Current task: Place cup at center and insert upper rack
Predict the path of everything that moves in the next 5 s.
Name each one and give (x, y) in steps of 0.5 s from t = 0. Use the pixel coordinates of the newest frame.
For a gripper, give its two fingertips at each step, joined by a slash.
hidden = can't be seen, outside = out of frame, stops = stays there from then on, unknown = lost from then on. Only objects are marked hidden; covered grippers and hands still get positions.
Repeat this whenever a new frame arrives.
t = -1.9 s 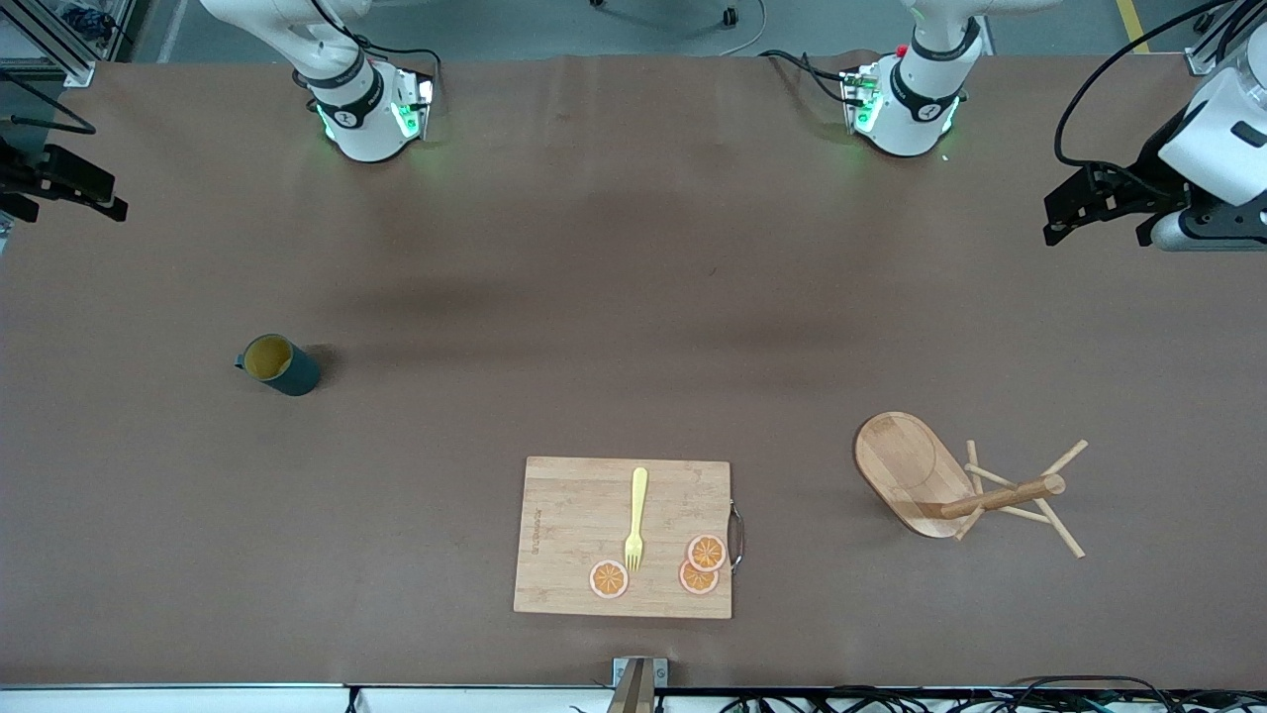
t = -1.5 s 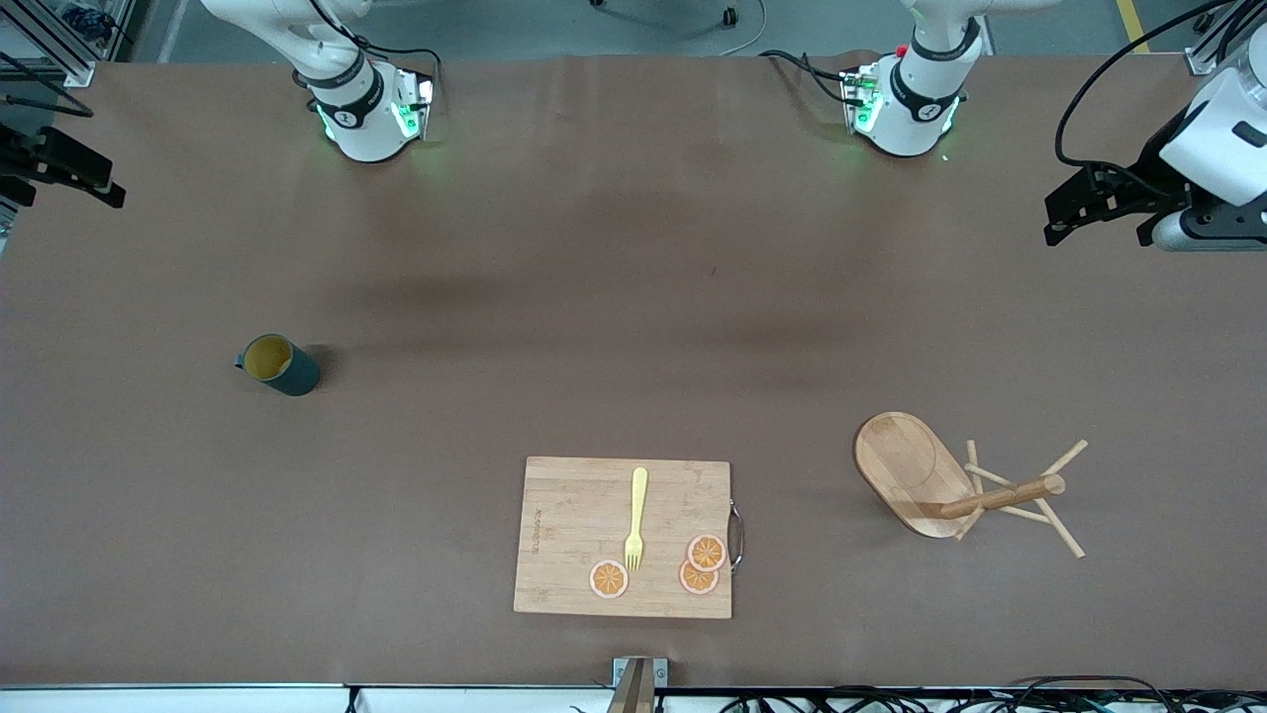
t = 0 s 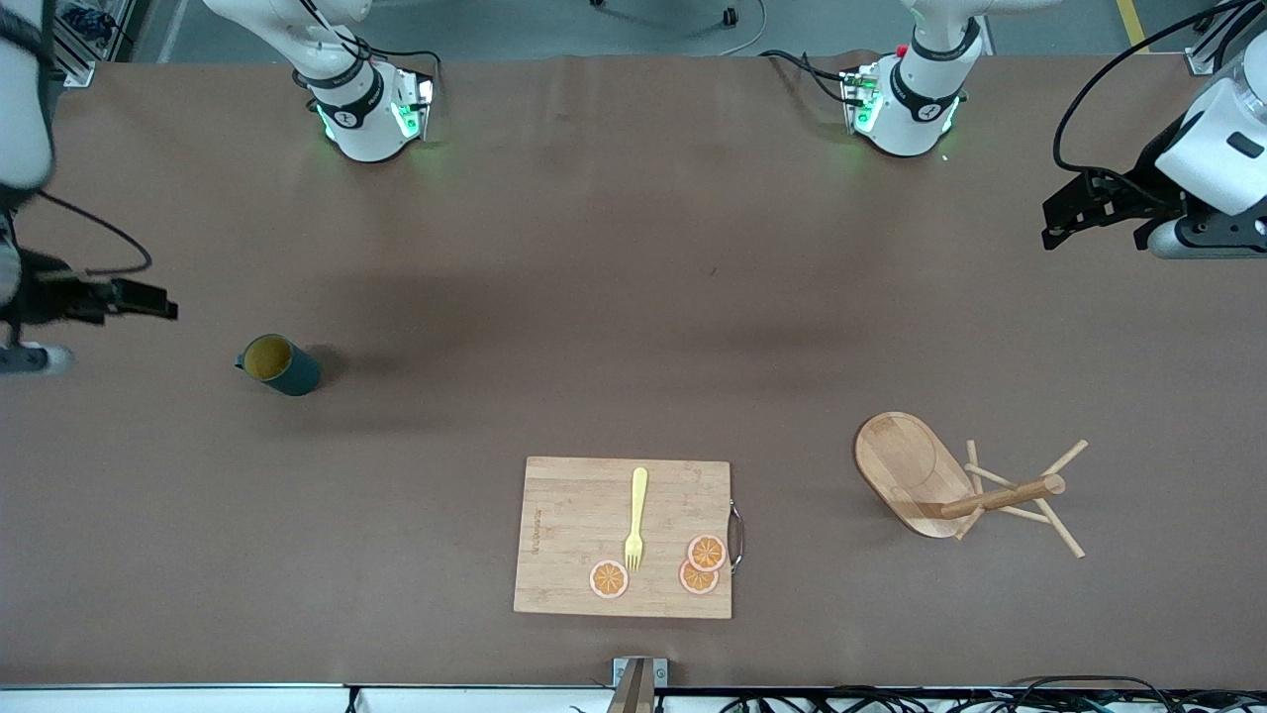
dark teal mug: (279, 364) (279, 364) (283, 366) (306, 359) (437, 331) (578, 295) (632, 290) (656, 297) stops
robot's left gripper: (1048, 243)/(1133, 243) (1048, 243)/(1132, 243) (1047, 245)/(1131, 245) (1047, 247)/(1130, 247) (1048, 248)/(1132, 247) (1051, 254)/(1134, 252) (1039, 282)/(1117, 275) (988, 293)/(1061, 277) (861, 266)/(926, 235) (721, 249)/(773, 210) (624, 258)/(665, 219)
robot's right gripper: (101, 311)/(170, 307) (179, 373)/(234, 351) (238, 384)/(282, 361) (273, 368)/(281, 363) (399, 335)/(401, 335) (562, 278)/(564, 278) (623, 279)/(625, 279) (630, 292)/(646, 297) (544, 288)/(601, 301) (318, 323)/(385, 319) (157, 323)/(230, 318)

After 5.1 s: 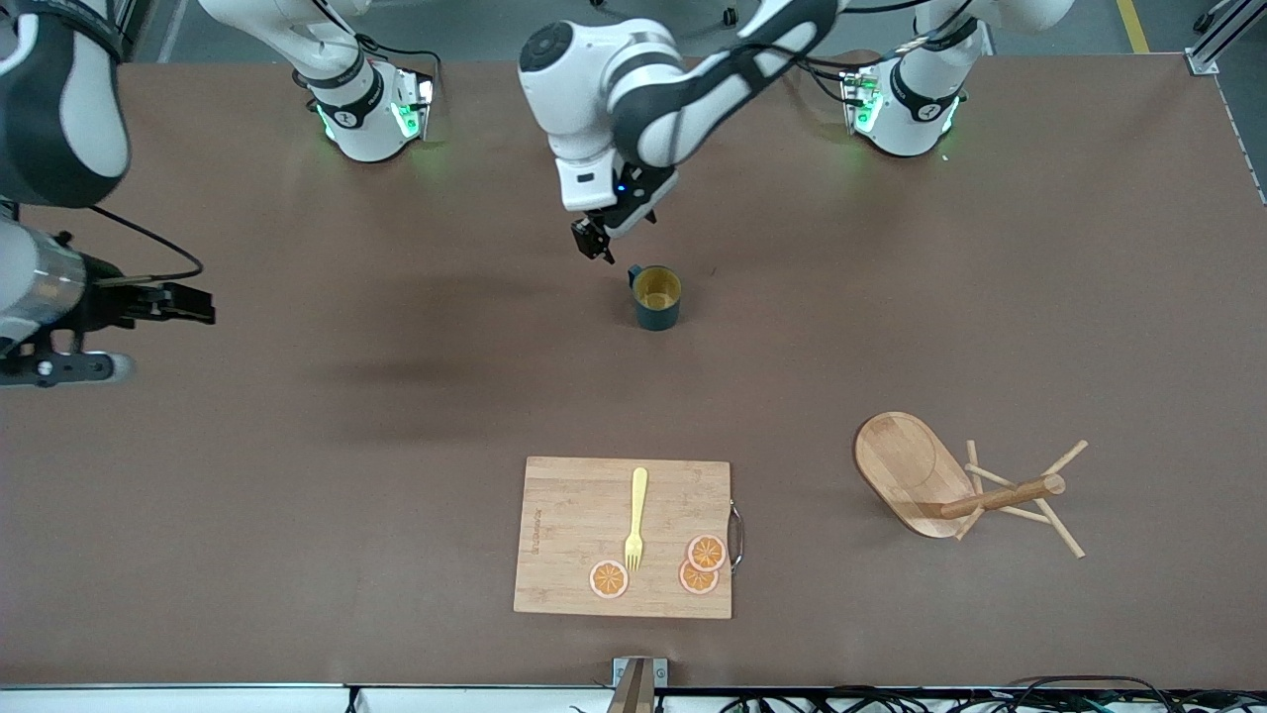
dark teal mug: (657, 297) (657, 297) (657, 297) (659, 298) (662, 311) (705, 344) (792, 375) (852, 403) (896, 426) (927, 441) (949, 447)
robot's left gripper: (612, 259)/(650, 221) (611, 273)/(643, 240) (624, 287)/(652, 260) (633, 291)/(649, 275) (632, 299)/(639, 291) (673, 331)/(680, 321) (775, 351)/(782, 338) (840, 389)/(843, 374) (904, 420)/(904, 405) (936, 432)/(935, 418) (964, 437)/(962, 422)
robot's right gripper: (137, 320)/(211, 316) (68, 310)/(149, 310) (72, 296)/(151, 297) (77, 268)/(155, 269) (53, 219)/(135, 219) (30, 205)/(116, 205) (29, 199)/(115, 199) stops

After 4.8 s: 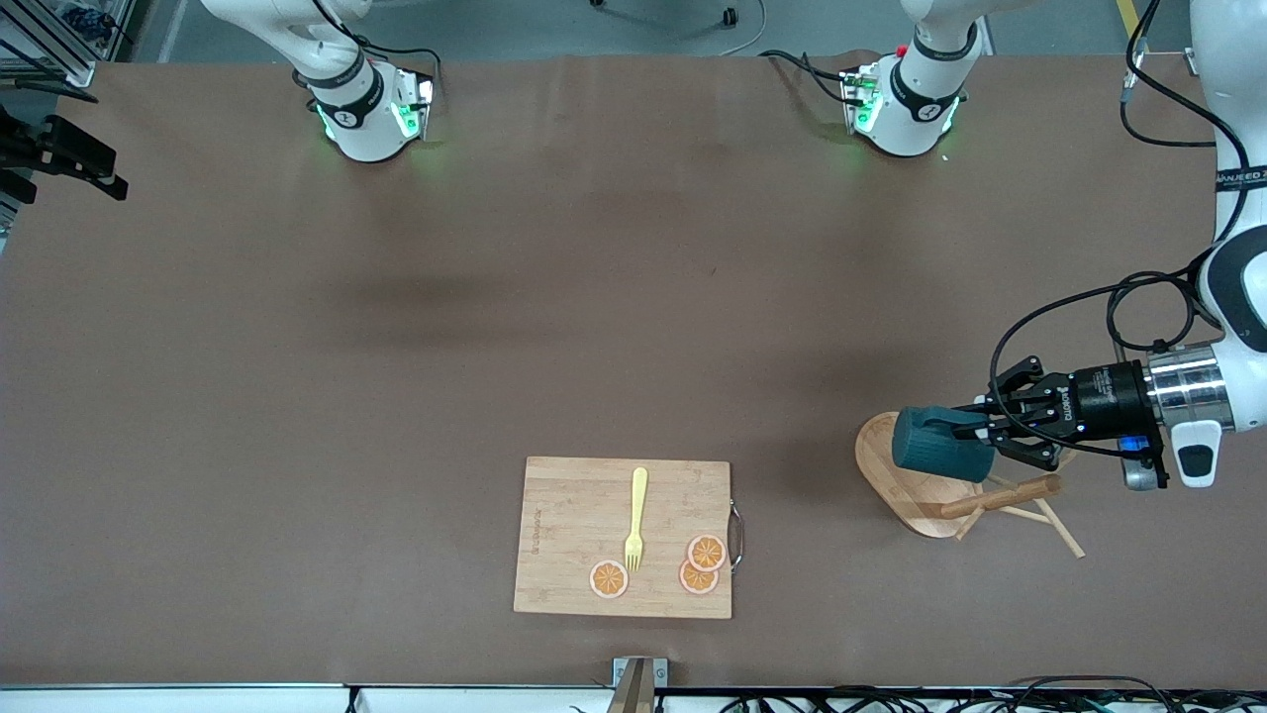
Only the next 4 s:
dark teal mug: (942, 444) (962, 454) (969, 461) (968, 479) stops
robot's left gripper: (956, 433)/(955, 418) (981, 444)/(979, 429) (991, 453)/(987, 439) (995, 462)/(988, 440) (1045, 464)/(1025, 401) (1055, 393)/(1066, 343) (1054, 305)/(1119, 286) (1037, 236)/(1115, 232) (1042, 219)/(1124, 215)

